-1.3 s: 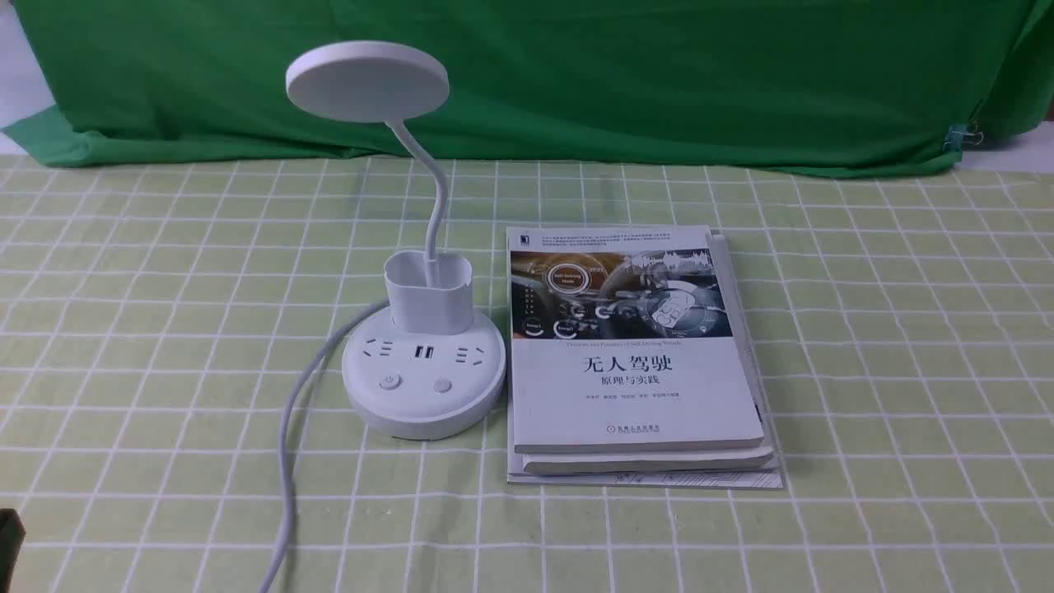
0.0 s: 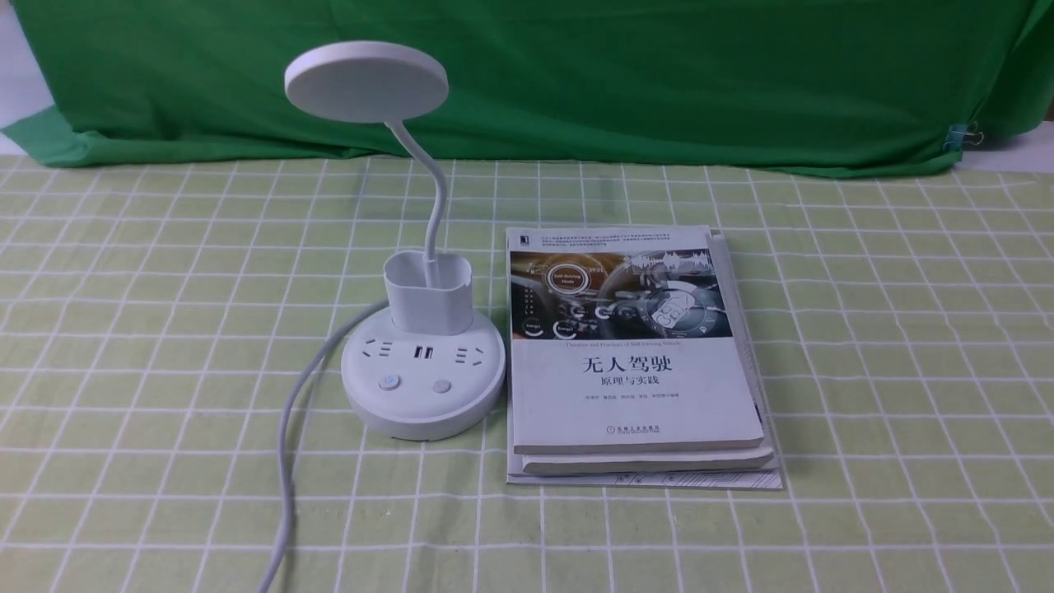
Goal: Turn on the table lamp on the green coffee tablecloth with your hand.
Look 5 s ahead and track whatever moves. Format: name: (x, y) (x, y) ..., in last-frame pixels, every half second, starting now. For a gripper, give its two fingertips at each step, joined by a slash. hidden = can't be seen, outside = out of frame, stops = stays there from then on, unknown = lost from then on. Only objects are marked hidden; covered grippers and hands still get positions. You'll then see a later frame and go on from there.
robot's left gripper: outside outside (24, 342)/(60, 331) (209, 360)/(239, 354) (412, 357)/(416, 358) (437, 366)/(438, 366) (446, 371)/(448, 371) (445, 361)/(446, 361) (344, 447)/(346, 447) (118, 487)/(121, 488) (81, 476)/(85, 477)

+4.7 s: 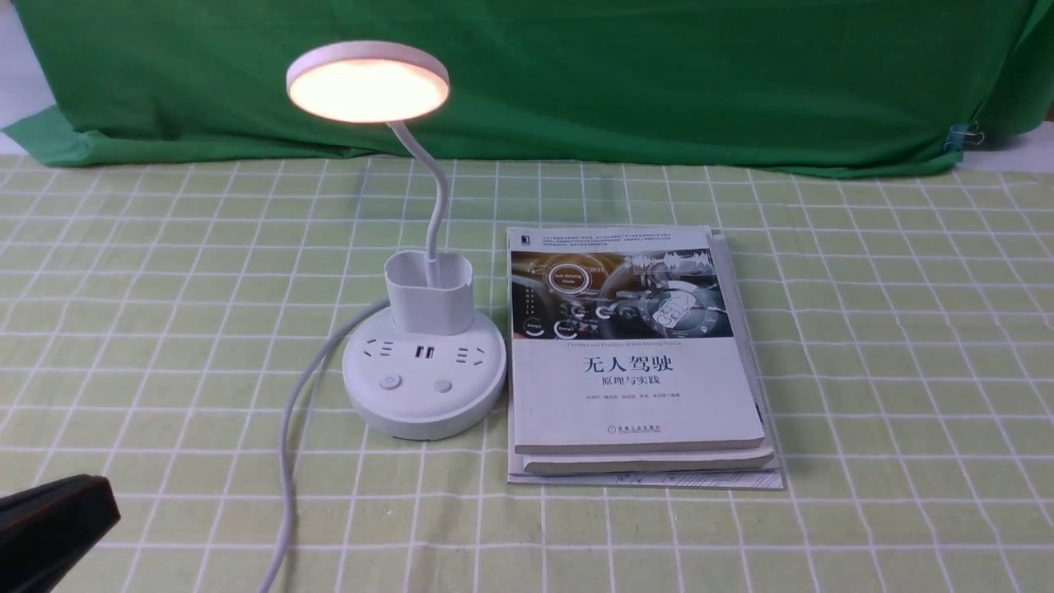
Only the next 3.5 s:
robot's left gripper: (92, 506)/(95, 507) (81, 476)/(85, 476) (6, 436)/(10, 437) (28, 554)/(32, 554) (36, 549)/(40, 550) (38, 537)/(42, 538) (38, 537)/(42, 538) unknown

